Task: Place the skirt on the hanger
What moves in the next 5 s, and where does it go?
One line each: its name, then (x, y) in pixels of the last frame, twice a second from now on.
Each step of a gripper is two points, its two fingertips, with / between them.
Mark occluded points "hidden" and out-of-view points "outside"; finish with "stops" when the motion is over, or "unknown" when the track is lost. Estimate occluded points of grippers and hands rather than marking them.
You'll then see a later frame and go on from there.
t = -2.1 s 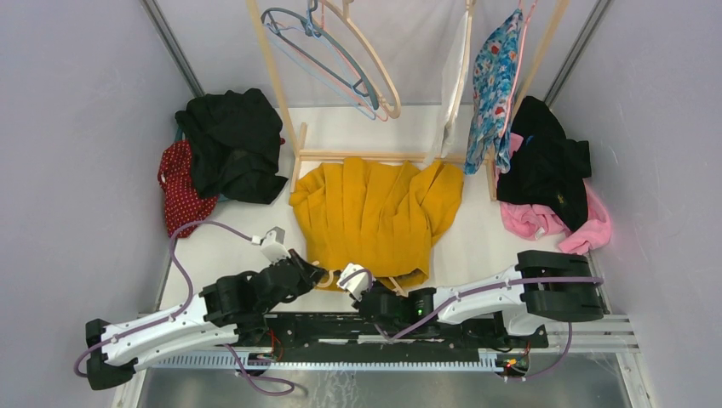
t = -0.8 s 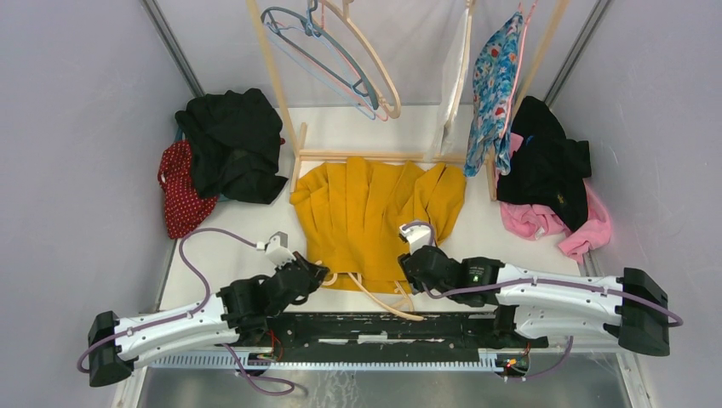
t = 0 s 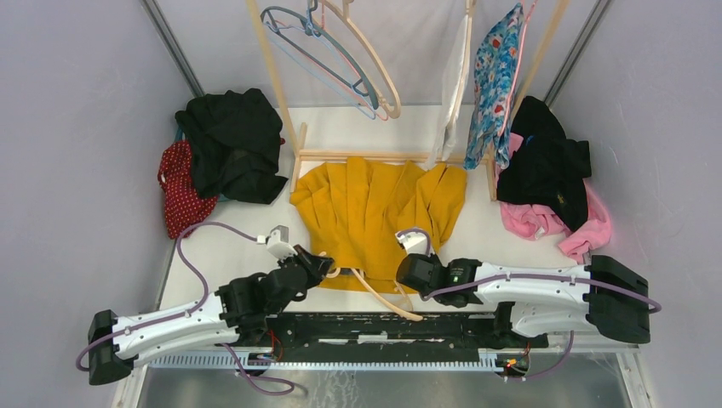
yellow pleated skirt: (375, 218) (380, 216) (383, 217) (385, 218) (384, 220) (383, 219) (382, 219) (381, 219) (379, 220) (373, 226) (371, 232)
beige hanger: (371, 274) (369, 271) (364, 267) (362, 263) (362, 259) (361, 256) (361, 254) (360, 251) (356, 244) (347, 230) (344, 229)
robot's left gripper: (330, 258)/(330, 258) (333, 245)/(333, 245) (323, 236)/(323, 236) (322, 231)/(322, 231) (320, 226)/(320, 226) (317, 223)/(317, 223) (319, 220)/(319, 220) (319, 218)/(319, 218) (320, 219)/(320, 219) (319, 223)/(319, 223) (317, 231)/(317, 231)
robot's right gripper: (422, 277)/(427, 274) (424, 279)/(424, 279) (421, 286)/(421, 286) (417, 294)/(417, 294) (413, 295)/(413, 295) (412, 296)/(412, 296) (412, 298)/(412, 298) (407, 294)/(407, 294) (395, 281)/(395, 281) (365, 264)/(365, 264) (353, 261)/(353, 261)

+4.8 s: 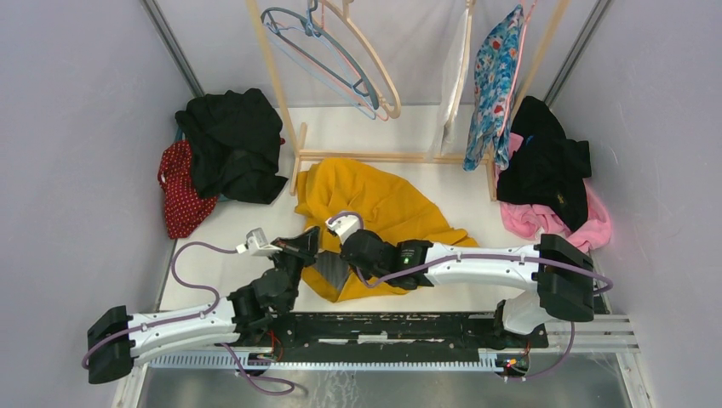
yellow pleated skirt: (370, 231) (372, 234) (373, 237) (373, 238) (375, 240) (377, 243) (377, 244) (377, 245) (376, 248) (376, 250) (381, 252)
beige hanger: (344, 227) (345, 233) (345, 238) (346, 239) (352, 239) (355, 240) (354, 241) (353, 241) (352, 244) (350, 248) (358, 264)
robot's left gripper: (318, 227)/(318, 227) (317, 238)/(317, 238) (318, 242)/(318, 242) (321, 244)/(321, 244) (323, 247)/(323, 247) (324, 249)/(324, 249) (324, 249)/(324, 249) (324, 249)/(324, 249) (322, 249)/(322, 249) (311, 251)/(320, 246) (295, 245)/(310, 237)
robot's right gripper: (355, 259)/(355, 259) (353, 264)/(353, 264) (346, 268)/(349, 265) (345, 271)/(347, 268) (354, 258)/(357, 254) (354, 262)/(358, 257) (350, 268)/(354, 262) (347, 266)/(350, 262) (345, 268)/(346, 266) (343, 273)/(344, 271) (362, 290)/(363, 289)

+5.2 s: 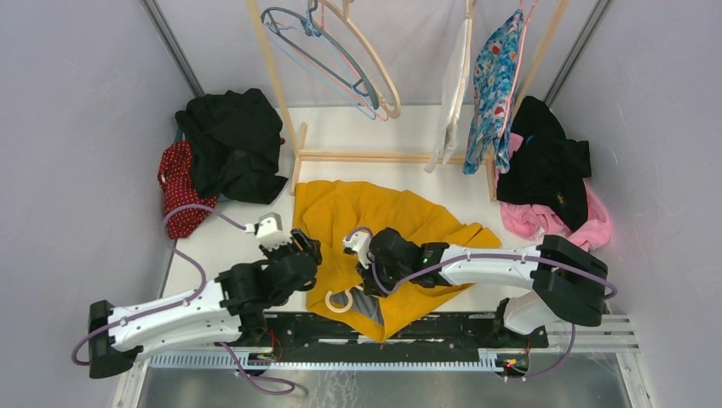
yellow pleated skirt: (382, 252) (392, 257) (395, 259) (396, 259) (396, 259) (397, 259) (398, 258) (398, 259) (394, 265) (388, 269) (382, 264)
beige hanger: (361, 269) (370, 277) (375, 282) (376, 284) (375, 284) (375, 286) (373, 293) (371, 295) (367, 296) (359, 290) (349, 265)
robot's left gripper: (299, 248)/(317, 241) (294, 255)/(315, 244) (304, 249)/(310, 245) (300, 238)/(304, 235) (309, 239)/(320, 231) (309, 230)/(309, 230) (311, 218)/(311, 218) (311, 216)/(311, 216) (309, 206)/(313, 205) (301, 195)/(308, 191) (290, 184)/(297, 180)
robot's right gripper: (365, 291)/(366, 290) (378, 296)/(378, 296) (384, 298)/(384, 297) (385, 300)/(385, 299) (385, 300)/(385, 299) (387, 300)/(388, 299) (388, 307)/(388, 306) (389, 311)/(389, 310) (380, 309)/(381, 309) (371, 300)/(371, 299) (370, 273)/(371, 273)

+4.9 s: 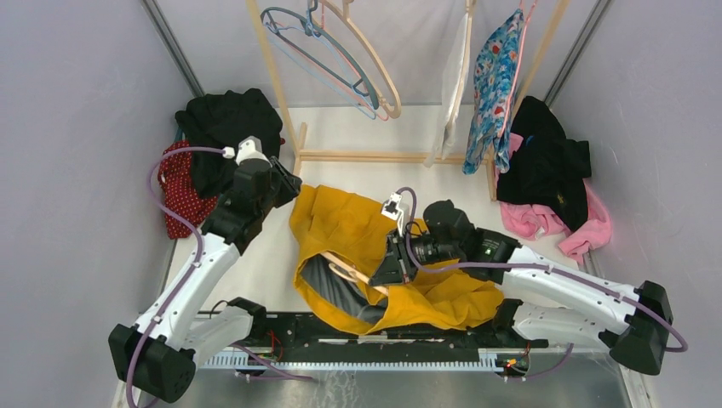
yellow pleated skirt: (385, 265) (372, 260) (370, 259) (370, 257) (372, 256) (373, 251) (372, 242) stops
beige hanger: (350, 272) (344, 236) (340, 232) (336, 228) (334, 225) (331, 218) (326, 207) (323, 199) stops
robot's left gripper: (291, 184)/(299, 180) (288, 186)/(295, 182) (278, 183)/(285, 179) (274, 187)/(277, 186) (306, 215)/(309, 214) (313, 217)/(316, 217) (324, 218)/(327, 217) (343, 214)/(346, 214) (352, 214)/(355, 214) (355, 221)/(358, 220) (354, 224)/(356, 224)
robot's right gripper: (370, 281)/(370, 281) (375, 248)/(375, 248) (366, 239)/(366, 239) (363, 230)/(363, 230) (362, 227)/(362, 227) (359, 223)/(359, 223) (353, 207)/(353, 207) (350, 203)/(350, 203) (351, 202)/(351, 202) (348, 206)/(348, 206) (340, 209)/(341, 210)

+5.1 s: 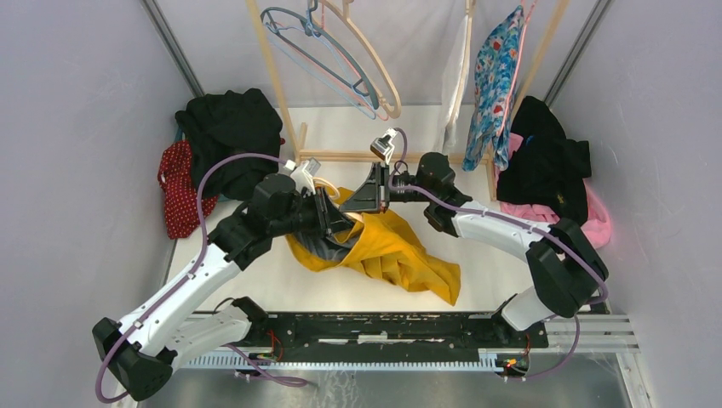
yellow pleated skirt: (369, 242) (362, 238) (354, 233) (371, 237) (388, 241) (418, 244) (447, 255) (450, 235) (444, 202) (427, 161) (423, 125)
beige hanger: (323, 200) (324, 196) (325, 192) (347, 194) (370, 196) (403, 192) (431, 181) (437, 149) (436, 107) (419, 71) (420, 30)
robot's left gripper: (353, 225)/(355, 225) (346, 223)/(351, 222) (340, 206)/(347, 206) (333, 176)/(340, 176) (340, 145)/(348, 145) (369, 128)/(378, 126) (370, 127)/(379, 125) (350, 146)/(358, 145) (338, 168)/(346, 167) (326, 181)/(333, 180) (324, 189)/(332, 188)
robot's right gripper: (339, 210)/(339, 211) (336, 208)/(336, 208) (341, 201)/(341, 201) (363, 213)/(363, 213) (388, 211)/(388, 211) (423, 204)/(423, 204) (447, 192)/(447, 192) (453, 176)/(453, 176) (448, 118)/(448, 118) (425, 81)/(425, 81) (430, 38)/(430, 38)

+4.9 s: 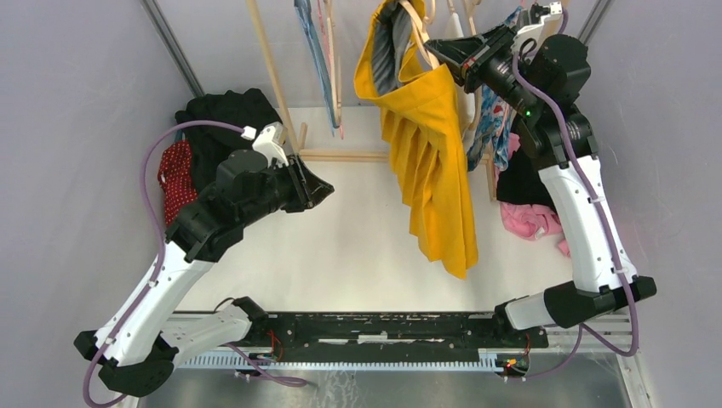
yellow pleated skirt: (423, 126) (425, 116) (431, 106) (433, 99) (431, 100) (429, 104) (415, 110) (409, 101) (405, 105) stops
beige hanger: (420, 32) (424, 22) (435, 9) (438, 3) (436, 5) stops
robot's left gripper: (324, 188)/(332, 187) (323, 188)/(332, 187) (327, 188)/(335, 187) (328, 188)/(336, 187) (328, 188)/(336, 187) (329, 189)/(339, 187) (318, 184)/(343, 179) (309, 188)/(340, 183) (284, 189)/(315, 182) (249, 203)/(278, 193) (244, 201)/(273, 193)
robot's right gripper: (431, 42)/(431, 42) (428, 34)/(428, 34) (444, 17)/(444, 17) (449, 3)/(449, 3) (445, 14)/(445, 14) outside/(443, 20) (464, 40)/(482, 54) (486, 151)/(521, 153) (496, 184)/(533, 190) (494, 206)/(528, 214) (489, 199)/(521, 207)

